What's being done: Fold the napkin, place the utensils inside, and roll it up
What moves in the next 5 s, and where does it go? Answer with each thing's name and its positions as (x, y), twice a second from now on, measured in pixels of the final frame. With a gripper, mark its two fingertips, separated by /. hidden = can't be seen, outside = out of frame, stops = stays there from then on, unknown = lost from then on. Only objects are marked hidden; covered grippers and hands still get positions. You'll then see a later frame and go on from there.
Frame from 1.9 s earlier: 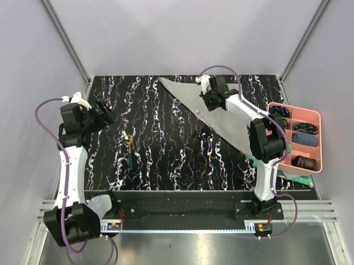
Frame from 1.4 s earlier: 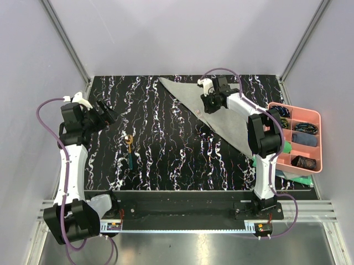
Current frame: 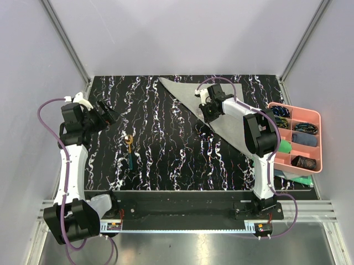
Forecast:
silver fork: (206, 120) (206, 119) (208, 114) (209, 112) (211, 112) (210, 112) (210, 112) (210, 112) (210, 112) hidden (210, 112)
gold spoon with teal handle: (130, 151) (130, 151) (130, 151) (130, 151) (130, 151) (130, 151) (130, 151) (137, 150) (143, 149) (147, 143) (146, 143)
robot's left gripper: (104, 122)/(118, 114) (104, 122)/(119, 114) (104, 122)/(119, 114) (104, 122)/(119, 114) (104, 122)/(119, 114) (106, 132)/(120, 123) (119, 158)/(131, 147) (132, 154)/(145, 144) (147, 148)/(161, 142) (144, 140)/(159, 135) (97, 129)/(113, 119)
robot's right gripper: (206, 121)/(207, 121) (206, 120)/(206, 120) (208, 112)/(208, 112) (209, 112)/(209, 112) (211, 112)/(212, 110) (203, 110)/(212, 104) (198, 106)/(209, 101) (196, 110)/(206, 106) (188, 117)/(198, 111) (178, 129)/(187, 122) (156, 146)/(163, 136)

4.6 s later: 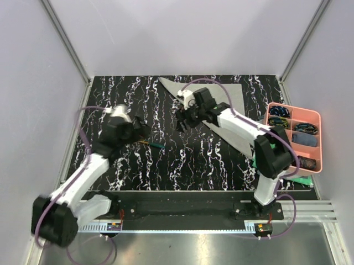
gold spoon with teal handle: (147, 143) (146, 143) (146, 143) (149, 140) (161, 132) (175, 122) (185, 120) (188, 119) (188, 118) (189, 119) (205, 106)
robot's left gripper: (135, 135)/(151, 129) (96, 128)/(113, 119) (97, 129)/(114, 121) (98, 129)/(114, 121) (98, 130)/(114, 121) (98, 131)/(114, 122) (98, 131)/(115, 122) (101, 131)/(117, 122) stops
robot's right gripper: (176, 130)/(185, 123) (154, 148)/(160, 137) (154, 148)/(158, 140) (157, 144)/(157, 144) (161, 142)/(161, 142) (186, 123)/(186, 123) (187, 121)/(189, 119) (189, 124)/(195, 120) (192, 123)/(192, 123) (195, 122)/(195, 122) (206, 109)/(206, 109)

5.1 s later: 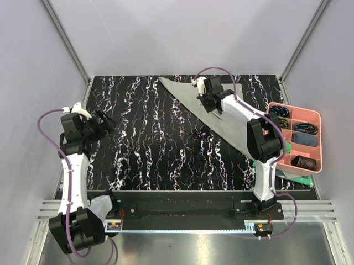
silver fork: (210, 112) (210, 112) (210, 112) (210, 112) (210, 112) (210, 112) (211, 112) (211, 112) (210, 112) (209, 114) (206, 118)
gold spoon with teal handle: (209, 103) (216, 100) (215, 100) (215, 100) (214, 102) (208, 106) (211, 104) (211, 104) (211, 104) (210, 106) (207, 111)
robot's right gripper: (208, 108)/(208, 108) (215, 105)/(219, 103) (217, 107)/(221, 105) (217, 108)/(219, 107) (217, 107)/(217, 107) (213, 108)/(213, 108) (209, 115)/(209, 115) (208, 104)/(217, 99) (207, 109)/(215, 105) (206, 111)/(214, 107) (208, 114)/(213, 112)

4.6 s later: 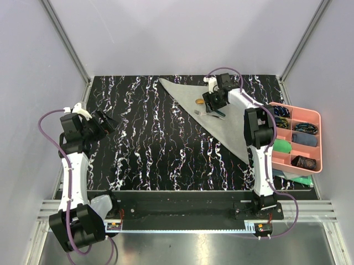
silver fork: (209, 115) (205, 119) (203, 121) stops
gold spoon with teal handle: (210, 107) (206, 112) (203, 115) stops
robot's right gripper: (207, 112)/(214, 108) (207, 115)/(212, 114) (201, 120)/(207, 117) (202, 118)/(213, 116) (226, 147)/(236, 149) (236, 159)/(241, 162) (239, 164)/(243, 166) (238, 167)/(242, 169) (236, 166)/(241, 169) (235, 172)/(239, 175) (237, 174)/(237, 174)

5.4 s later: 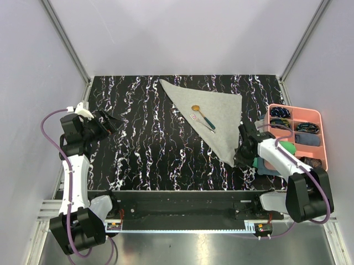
robot's right gripper: (236, 165)/(236, 165) (225, 136)/(225, 136) (207, 118)/(207, 118) (198, 111)/(198, 111) (212, 132)/(212, 132) (233, 160)/(233, 160) (234, 171)/(243, 175) (231, 180)/(237, 182) (229, 180)/(234, 182) (229, 182)/(232, 183) (231, 181)/(231, 181)

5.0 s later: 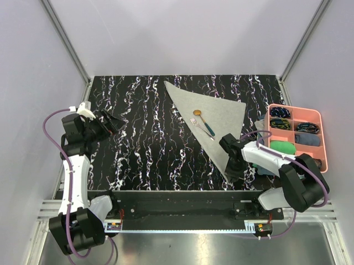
robot's right gripper: (231, 182)/(231, 182) (225, 168)/(225, 168) (230, 178)/(232, 178) (224, 178)/(230, 179) (220, 176)/(228, 177) (223, 182)/(232, 183) (223, 180)/(233, 180) (226, 183)/(234, 183) (226, 184)/(232, 184) (227, 185)/(229, 185) (228, 186)/(228, 186)

